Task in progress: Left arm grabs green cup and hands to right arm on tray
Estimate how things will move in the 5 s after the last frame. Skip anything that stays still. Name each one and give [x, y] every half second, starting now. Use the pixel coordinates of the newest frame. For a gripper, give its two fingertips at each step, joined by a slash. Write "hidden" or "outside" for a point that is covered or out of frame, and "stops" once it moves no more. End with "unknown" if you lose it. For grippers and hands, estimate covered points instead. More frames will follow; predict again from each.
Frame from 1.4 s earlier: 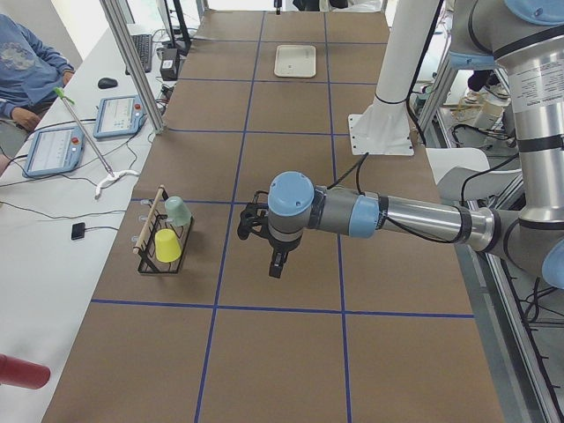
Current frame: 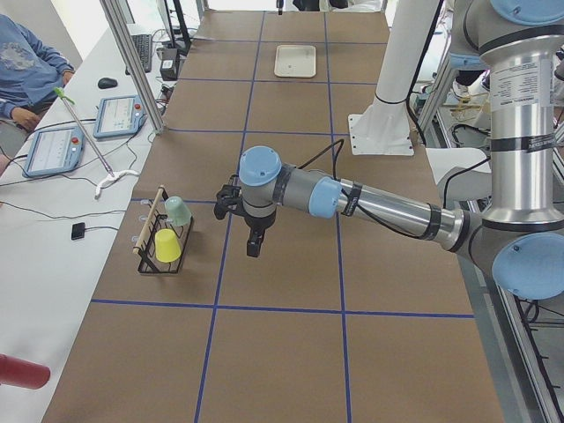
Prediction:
robot's left gripper: [255, 253]/[264, 225] [235, 223]/[244, 199] [212, 208]/[221, 187] [203, 204]/[211, 184] [196, 205]/[204, 185] [186, 206]/[194, 187] [184, 212]/[191, 192] [182, 215]/[189, 195] [175, 213]/[183, 195] stops

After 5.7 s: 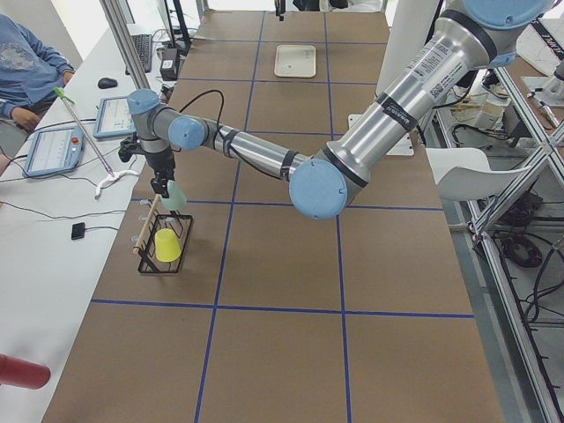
pale green cup: [173, 196] [198, 165] [223, 133] [248, 102] hidden hidden hidden [269, 29] [271, 22] [274, 17] [276, 15]
robot's left gripper: [167, 197]/[173, 184] [181, 178]/[186, 165] [212, 143]/[214, 130] [247, 105]/[244, 92] [265, 78]/[259, 64] [266, 61]/[259, 46] [268, 48]/[260, 32] [273, 43]/[263, 28] [277, 36]/[266, 21] [279, 32]/[267, 17] [283, 30]/[271, 16]
robot's right gripper: [282, 22]/[278, 17] [282, 22]/[278, 18] [279, 23]/[276, 18] [273, 29]/[271, 25] [265, 35]/[266, 34] [267, 38]/[270, 40] [268, 32]/[271, 38] [271, 23]/[274, 35] [281, 22]/[285, 39] [287, 16]/[291, 37] [287, 13]/[292, 35]

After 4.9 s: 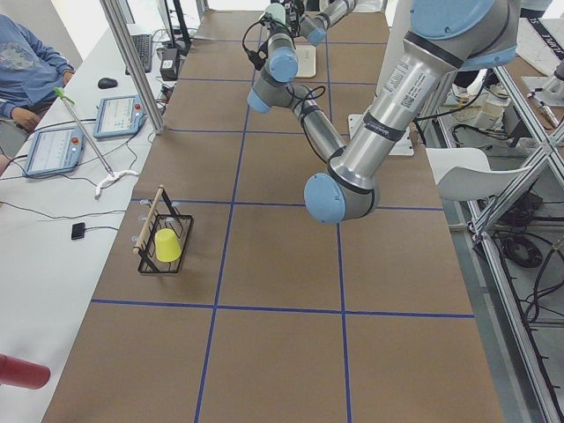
pale green cup: [275, 15] [279, 14] [283, 12] [285, 12] [287, 12] [288, 13] [289, 14] [291, 14] [295, 13] [293, 20] [291, 28]
robot's left gripper: [282, 30]/[270, 16] [285, 29]/[273, 15] [291, 27]/[279, 13] [293, 27]/[281, 13] [294, 27]/[282, 14] [295, 29]/[282, 16] [294, 30]/[282, 17] [295, 31]/[283, 18] [299, 34]/[282, 15] [298, 34]/[282, 14] [288, 41]/[274, 18]
robot's right gripper: [287, 13]/[293, 36] [287, 13]/[293, 35] [288, 13]/[294, 36] [290, 15]/[296, 37] [293, 16]/[298, 37] [294, 19]/[298, 34] [295, 21]/[298, 33] [296, 25]/[297, 29] [297, 26]/[298, 27] [297, 26]/[297, 28] [296, 36]/[297, 37]

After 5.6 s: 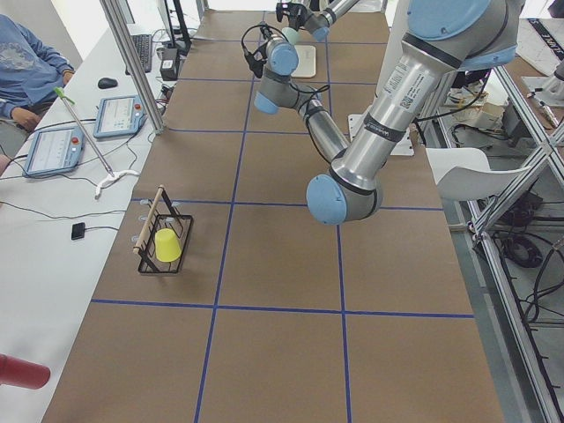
pale green cup: [289, 36] [281, 31] [273, 26] [274, 30] [280, 38] [286, 46] [289, 49] [292, 51] stops
robot's left gripper: [277, 53]/[265, 29] [272, 62]/[260, 39] [271, 68]/[260, 45] [269, 71]/[257, 49] [264, 73]/[251, 50] stops
robot's right gripper: [289, 45]/[289, 46] [277, 36]/[277, 37] [275, 31]/[275, 31] [273, 31]/[274, 31] [279, 35]/[279, 35] [287, 44]/[287, 44] [293, 46]/[293, 46] [296, 48]/[296, 48] stops

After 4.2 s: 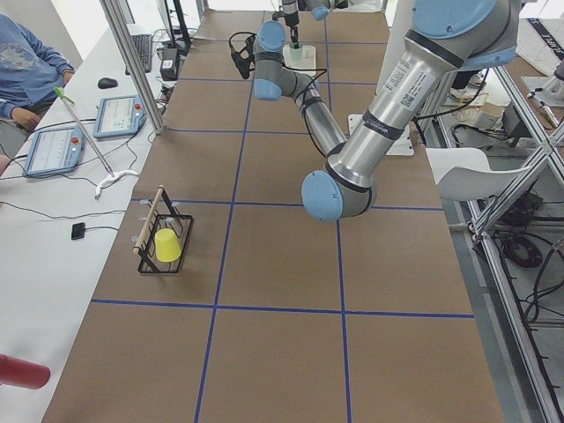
robot's left gripper: [263, 75]/[252, 53] [264, 75]/[252, 53] [264, 76]/[252, 53] [264, 75]/[253, 53] [264, 75]/[253, 53] [264, 75]/[253, 53] [264, 75]/[253, 53] [264, 74]/[252, 52] [257, 81]/[247, 58] [242, 123]/[237, 101] [225, 188]/[229, 166]
robot's right gripper: [298, 49]/[298, 49] [298, 49]/[298, 48] [298, 48]/[298, 48] [298, 48]/[298, 48] [298, 48]/[298, 48] [298, 49]/[298, 48] [298, 50]/[298, 47] [293, 43]/[294, 36] [285, 26]/[286, 21] [276, 12]/[278, 7] [274, 12]/[276, 6]

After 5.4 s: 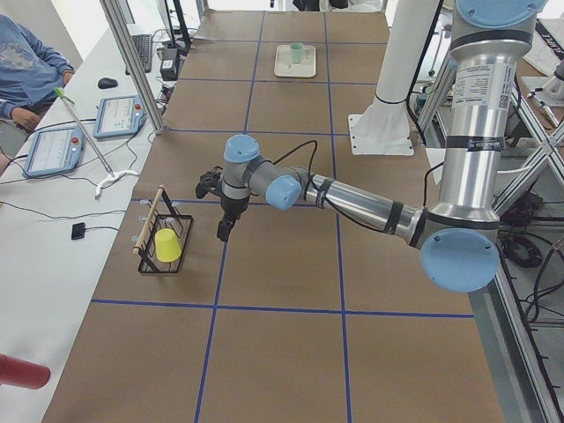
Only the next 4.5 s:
robot's left gripper: [224, 239]/[236, 218] [226, 265]/[242, 243] [237, 267]/[250, 241] [242, 277]/[252, 248] [242, 280]/[252, 251] [242, 279]/[252, 250] [244, 283]/[254, 253] [244, 292]/[252, 261] [244, 295]/[252, 264] [247, 296]/[255, 264]

